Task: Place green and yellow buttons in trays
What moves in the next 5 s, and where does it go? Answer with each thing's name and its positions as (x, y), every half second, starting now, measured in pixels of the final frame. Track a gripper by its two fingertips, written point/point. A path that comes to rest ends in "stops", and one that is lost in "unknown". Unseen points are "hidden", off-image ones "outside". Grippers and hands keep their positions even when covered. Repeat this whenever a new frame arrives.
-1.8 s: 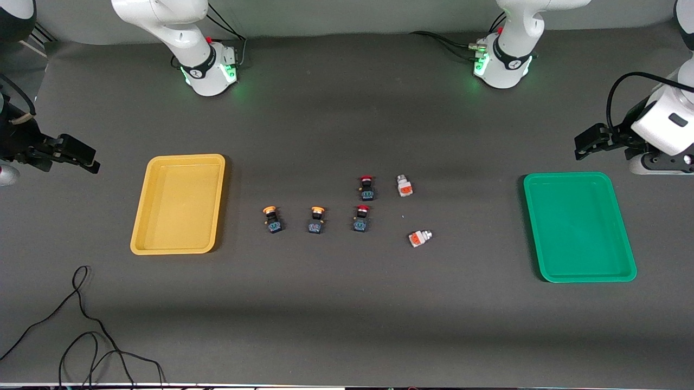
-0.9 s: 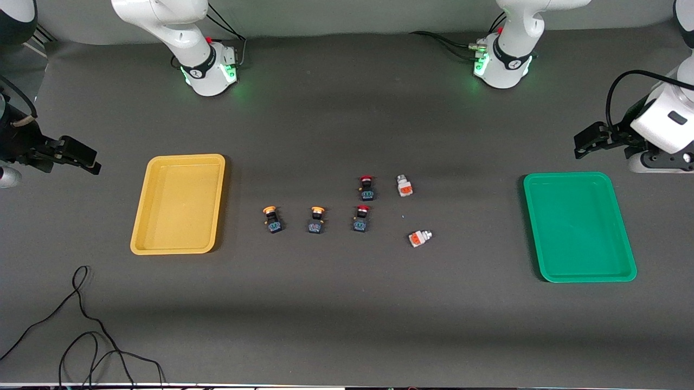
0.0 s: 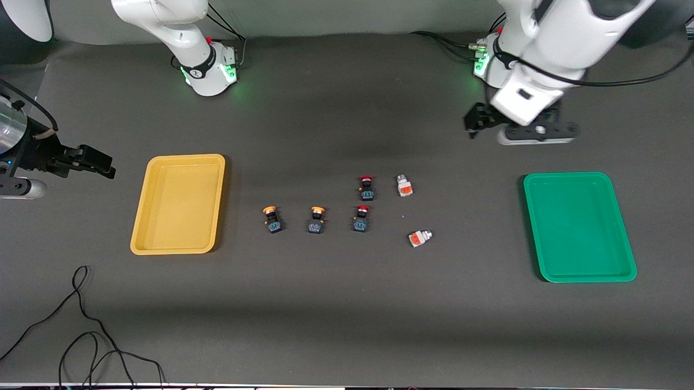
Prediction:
yellow-capped black button: (272, 219) (272, 219) (272, 219) (272, 219) (272, 219) (272, 219) (273, 219) (275, 220) (271, 222) (236, 215) (177, 201)
white and orange button: (404, 185) (404, 185) hidden hidden hidden hidden hidden (434, 179) (520, 171) (589, 197) (570, 223)
robot's left gripper: (471, 135)/(512, 133) (403, 123)/(441, 121) (396, 152)/(430, 147) (390, 180)/(419, 174) (391, 185)/(417, 178) (394, 186)/(415, 180) (398, 187)/(409, 184) (429, 172)/(442, 167) (518, 169)/(534, 167) (584, 192)/(600, 192) (555, 222)/(568, 222)
robot's right gripper: (69, 173)/(112, 174) (76, 170)/(116, 171) (107, 170)/(147, 169) (166, 182)/(204, 180) (205, 197)/(237, 195) (244, 216)/(273, 214) (255, 223)/(282, 222) (264, 221)/(287, 219) (268, 225)/(280, 225) (235, 213)/(248, 215) (153, 198)/(167, 199)

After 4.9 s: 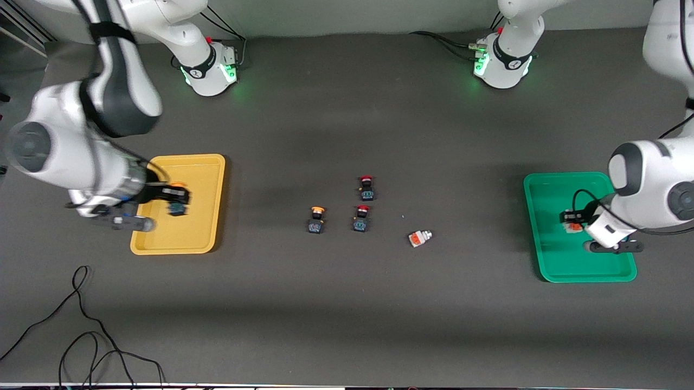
yellow-capped black button: (177, 200) (177, 205) (182, 209) (198, 213) (198, 215) (198, 215) (198, 215) hidden hidden (198, 215) (198, 215)
white and orange button: (573, 223) (562, 224) (554, 224) (554, 224) hidden hidden (554, 224) stops
robot's left gripper: (561, 220)/(574, 220) (549, 223)/(564, 222) (562, 227)/(593, 224) (608, 217)/(649, 215) (511, 224)/(548, 225) (413, 204)/(448, 211) (404, 205)/(429, 228) (411, 220)/(431, 243) (409, 223)/(428, 246) (406, 226)/(423, 248) (413, 235)/(420, 245)
robot's right gripper: (172, 199)/(186, 200) (154, 202)/(167, 203) (180, 208)/(191, 210) (194, 211)/(205, 213) (185, 211)/(208, 215) (162, 203)/(190, 207) (142, 197)/(174, 201) (213, 196)/(245, 203) (264, 206)/(294, 213) (296, 212)/(323, 218) (303, 218)/(327, 222)

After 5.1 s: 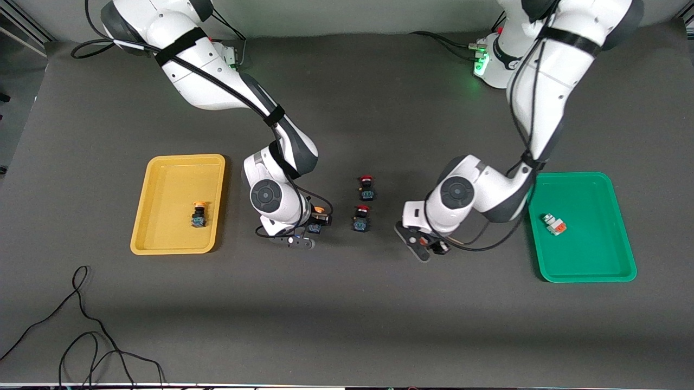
yellow-capped black button: (316, 220) (308, 221) (274, 215) (201, 207) (142, 204) (125, 207) (135, 214) (148, 216) (162, 217) stops
white and orange button: (428, 241) (513, 231) (589, 214) (618, 208) (609, 214) (599, 215) stops
robot's left gripper: (420, 237)/(428, 247) (468, 216)/(481, 226) (565, 204)/(581, 209) (625, 203)/(640, 204) (597, 215)/(610, 216) (589, 216)/(615, 218) (630, 205)/(668, 208) (645, 162)/outside (635, 156)/(689, 163) (633, 153)/(689, 160) (607, 152)/(658, 159)
robot's right gripper: (305, 219)/(325, 222) (310, 224)/(322, 227) (274, 215)/(288, 218) (194, 207)/(209, 210) (129, 204)/(145, 205) (120, 206)/(135, 206) (133, 216)/(146, 216) (152, 217)/(164, 217) (159, 218)/(172, 218) (150, 220)/(175, 218) (94, 203)/(119, 199)

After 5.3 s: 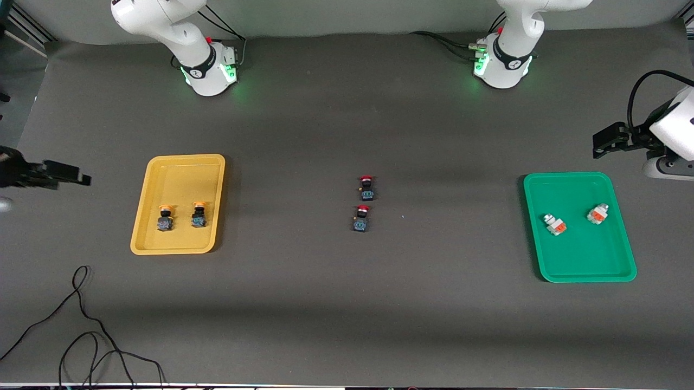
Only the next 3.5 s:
robot's right gripper: (60, 185)/(90, 182) (39, 170)/(79, 167) (65, 170)/(105, 171) (65, 170)/(105, 171) (64, 169)/(105, 169) (63, 158)/(105, 156) (45, 170)/(90, 168) (49, 172)/(94, 169)

